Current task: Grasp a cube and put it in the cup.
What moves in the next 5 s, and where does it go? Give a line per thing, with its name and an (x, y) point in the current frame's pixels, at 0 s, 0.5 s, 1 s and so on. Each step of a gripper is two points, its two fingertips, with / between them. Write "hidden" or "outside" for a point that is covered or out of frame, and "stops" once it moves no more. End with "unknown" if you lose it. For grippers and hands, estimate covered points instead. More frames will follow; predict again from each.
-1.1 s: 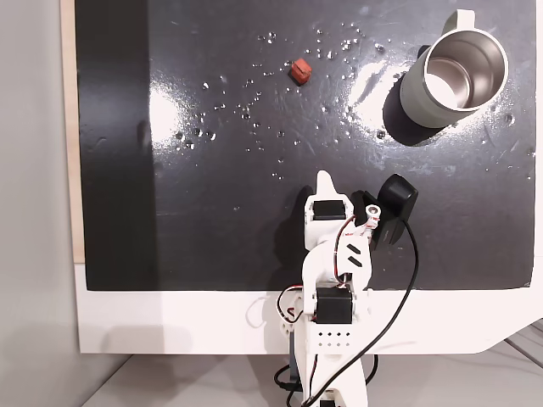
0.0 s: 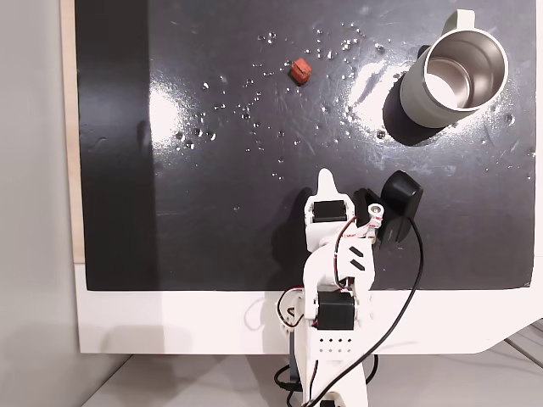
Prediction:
gripper: (329, 172)/(329, 172) (333, 147)/(333, 147) (337, 102)/(337, 102) (336, 75)/(336, 75) (319, 61)/(319, 61) (313, 63)/(313, 59) (299, 66)/(297, 44) (299, 79)/(294, 47) (304, 94)/(300, 63) (305, 95)/(300, 65) (306, 94)/(303, 81)

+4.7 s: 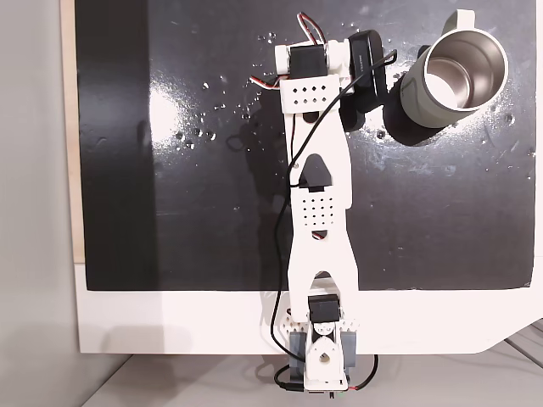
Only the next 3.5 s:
gripper: (305, 95)/(301, 72) (306, 94)/(304, 81) (306, 60)/(304, 43) (340, 31)/(340, 11) (435, 45)/(441, 24) (499, 79)/(508, 60) (471, 83)/(476, 65) (471, 84)/(481, 41)

